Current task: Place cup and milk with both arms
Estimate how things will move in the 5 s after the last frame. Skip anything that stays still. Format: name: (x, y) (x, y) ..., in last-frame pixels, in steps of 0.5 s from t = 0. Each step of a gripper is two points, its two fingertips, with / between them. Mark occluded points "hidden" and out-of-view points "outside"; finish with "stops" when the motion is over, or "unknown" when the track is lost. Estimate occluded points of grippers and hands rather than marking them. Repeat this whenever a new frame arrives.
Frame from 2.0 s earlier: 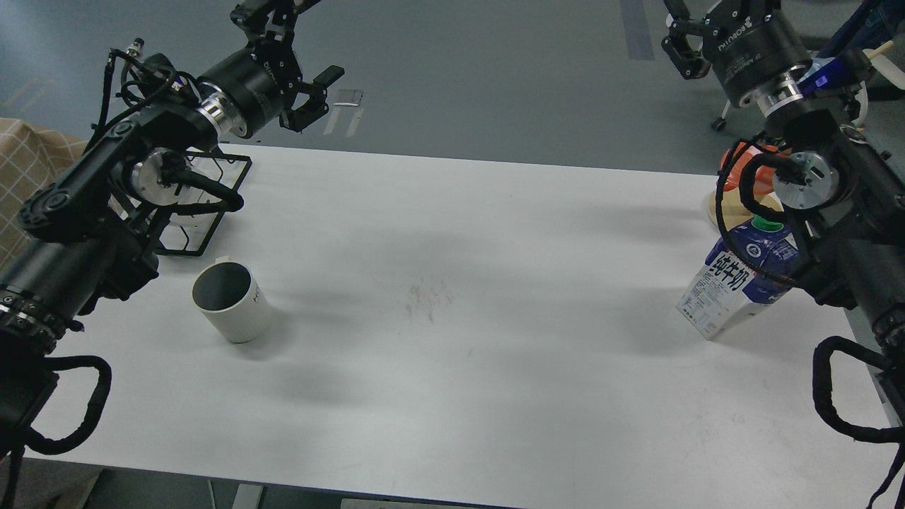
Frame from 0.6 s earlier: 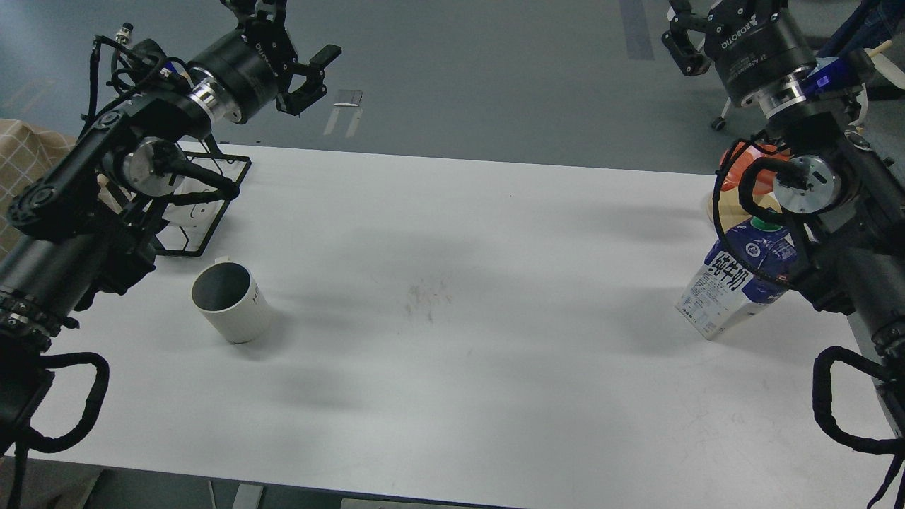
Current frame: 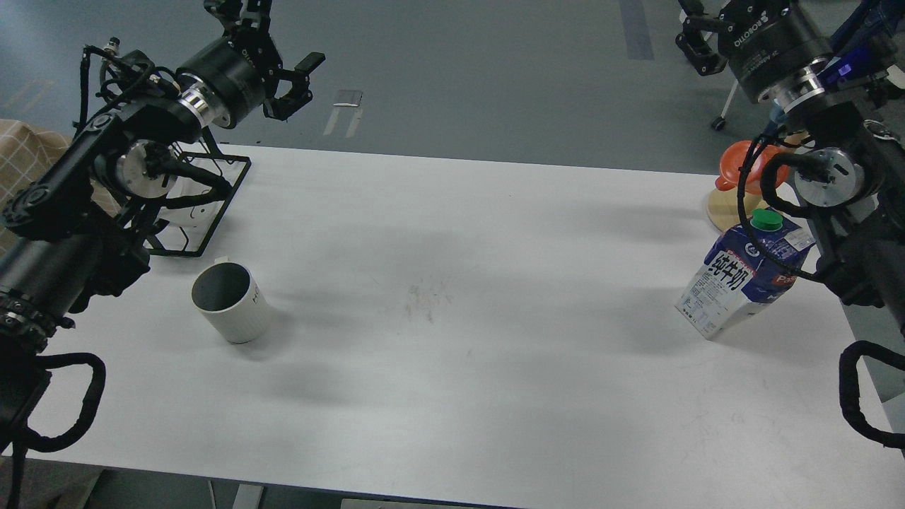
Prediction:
robot's left gripper: outside/(319, 53) outside/(321, 49) outside/(327, 51) outside/(331, 59) outside/(335, 61) (311, 0)/(338, 68) (311, 3)/(337, 70) (274, 37)/(263, 88) (207, 149)/(168, 167) (208, 303)/(166, 283) (220, 243)/(178, 234)
robot's right gripper: outside outside/(668, 9) outside/(669, 13) outside/(666, 13) outside/(662, 13) outside/(660, 13) outside/(657, 14) outside/(659, 13) outside/(654, 14) outside/(652, 26) outside/(651, 24)

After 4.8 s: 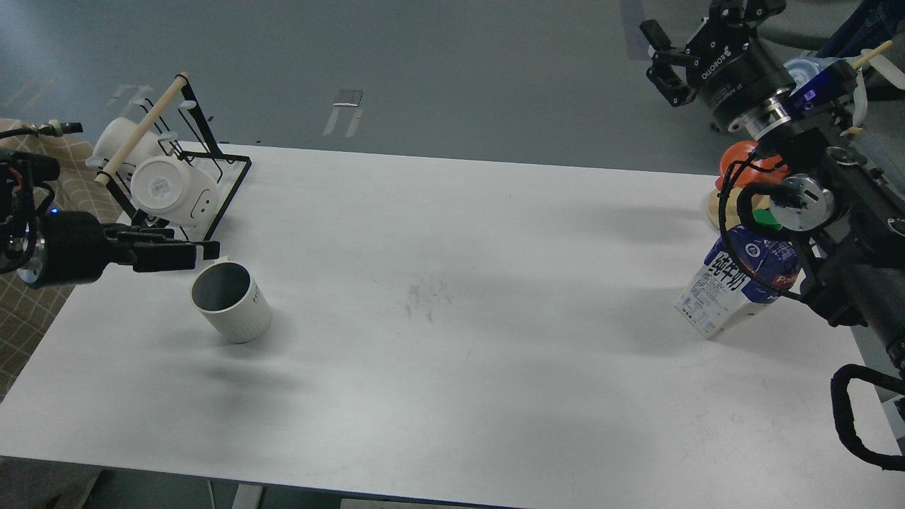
white mug: (232, 301) (232, 301) (232, 301) (232, 301) (229, 303) (236, 282) (325, 246) (398, 258) (430, 284) (434, 297) (434, 297)
robot's left gripper: (218, 251)/(175, 239) (219, 257)/(175, 253) (227, 291)/(184, 286) (221, 289)/(199, 288) (208, 288)/(208, 288) (209, 265)/(209, 265) (313, 223)/(313, 223) (393, 227)/(393, 227) (421, 262)/(421, 262) (428, 278)/(428, 278) (423, 272)/(423, 272)
robot's right gripper: outside/(652, 24) outside/(654, 31) outside/(655, 42) outside/(654, 45) outside/(658, 48) outside/(658, 48) outside outside outside outside outside

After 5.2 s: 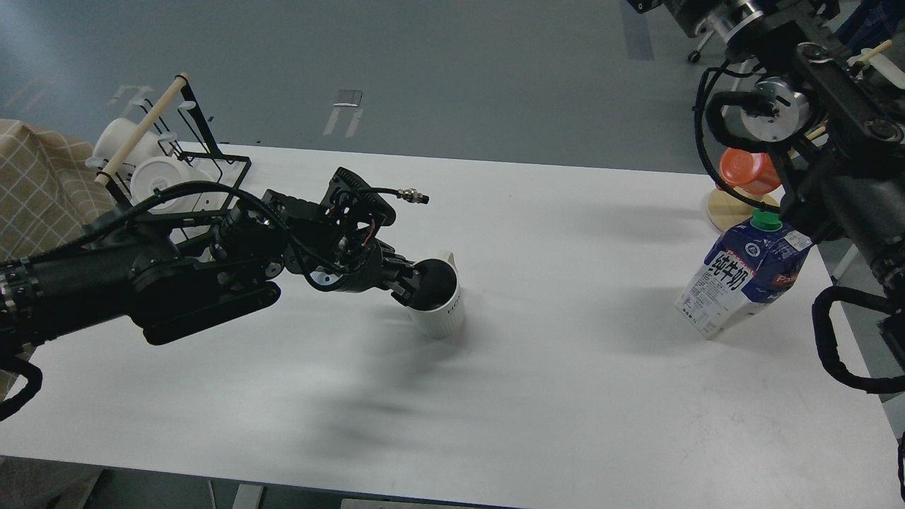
robot's left gripper: (426, 277)/(419, 270) (436, 290)/(400, 254) (441, 248)/(401, 214) (403, 24)/(365, 57) (394, 15)/(379, 75) (389, 21)/(376, 82) (398, 31)/(386, 91) (404, 43)/(392, 102) (400, 40)/(389, 100) (397, 44)/(387, 104) (394, 48)/(385, 108)
robot's right gripper: outside outside outside outside outside/(894, 7) (888, 188)/outside (838, 284)/(896, 247) (792, 299)/(843, 267) (749, 302)/(797, 274) (729, 290)/(771, 267) (737, 272)/(737, 272)

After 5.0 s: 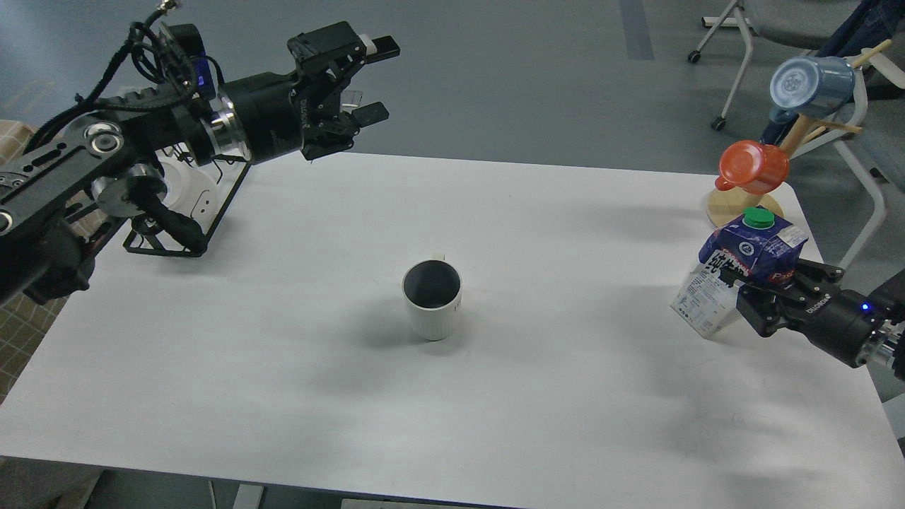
blue and white milk carton: (737, 273) (739, 205) (645, 201) (552, 226) (512, 237) (504, 245) (499, 249) stops
robot's left gripper: (394, 48)/(385, 108) (400, 55)/(390, 114) (401, 57)/(389, 115) (403, 62)/(391, 119) (407, 64)/(395, 120) (401, 66)/(390, 123) (401, 67)/(389, 123) (400, 66)/(389, 123) (403, 68)/(391, 124) (401, 63)/(390, 120) outside/(365, 55)
robot's right gripper: (737, 272)/(737, 272) (744, 213)/(744, 213) (646, 197)/(646, 197) (552, 229)/(552, 229) (514, 240)/(514, 240) (504, 248)/(507, 244) (494, 264)/(514, 238) (500, 271)/(530, 231) (548, 266)/(578, 227) (660, 240)/(696, 199) outside

